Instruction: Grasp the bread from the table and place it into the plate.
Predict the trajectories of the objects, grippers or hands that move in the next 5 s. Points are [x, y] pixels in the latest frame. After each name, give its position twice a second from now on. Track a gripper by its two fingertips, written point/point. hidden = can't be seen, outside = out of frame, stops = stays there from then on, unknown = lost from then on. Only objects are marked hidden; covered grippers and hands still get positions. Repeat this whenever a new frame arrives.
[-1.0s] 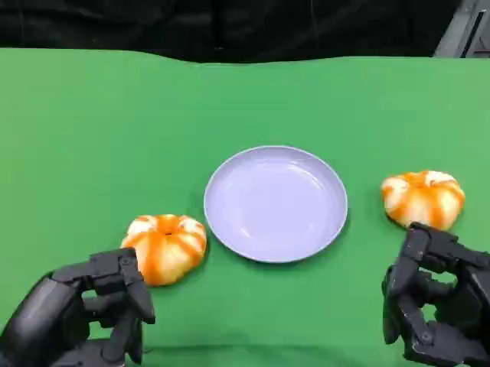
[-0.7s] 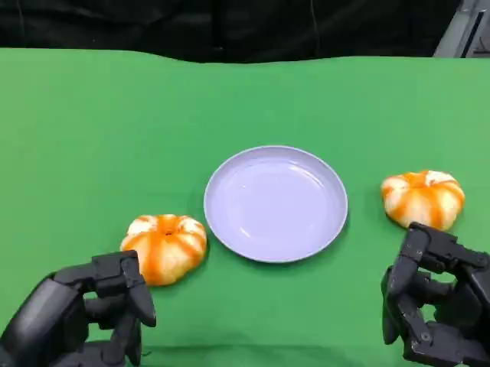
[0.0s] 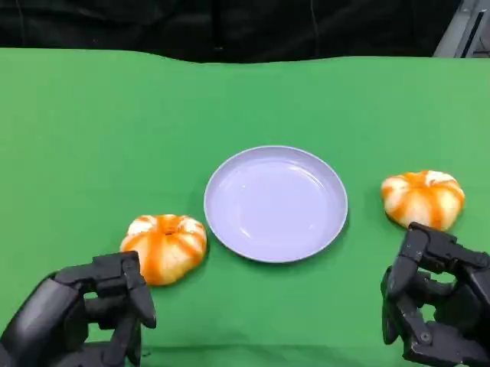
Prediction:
orange-striped bread bun: [164, 249] [164, 249] [164, 249] [164, 249] [164, 249] [164, 248] [164, 248] [164, 246] [164, 240] [159, 225] [201, 174]
left gripper: [136, 365]/[152, 326] [168, 319]/[182, 252] [170, 308]/[174, 200] [169, 285]/[169, 201] [179, 281]/[182, 209] [178, 276]/[180, 214] [177, 272]/[179, 219] [178, 266]/[179, 222] [185, 250]/[187, 220] [185, 233]/[184, 212] [220, 192]/[222, 168]
right gripper: [389, 343]/[387, 299] [387, 343]/[387, 299] [387, 343]/[385, 300] [384, 347]/[383, 303] [381, 349]/[381, 304] [381, 349]/[381, 305] [381, 350]/[381, 306] stops

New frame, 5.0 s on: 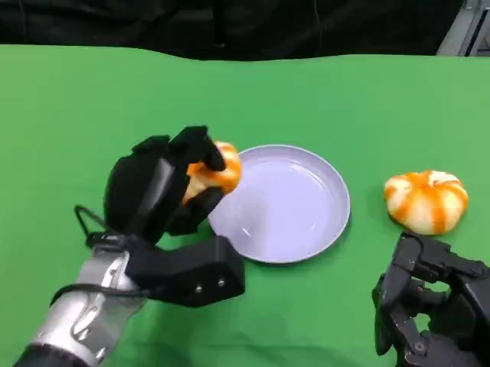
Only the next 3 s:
orange-striped bread bun: [201, 174] [277, 158] [264, 196] [257, 221] stops
left gripper: [220, 192]/[222, 168] [294, 178]/[301, 154] [286, 211]/[296, 181] [278, 228]/[296, 175] [282, 235]/[296, 148] [209, 306]/[205, 246] [152, 362]/[133, 325]
right gripper: [381, 353]/[381, 309] [377, 354]/[377, 310] [371, 357]/[371, 314] [369, 356]/[370, 314] [366, 355]/[367, 313] [372, 348]/[375, 307] [377, 343]/[381, 301]

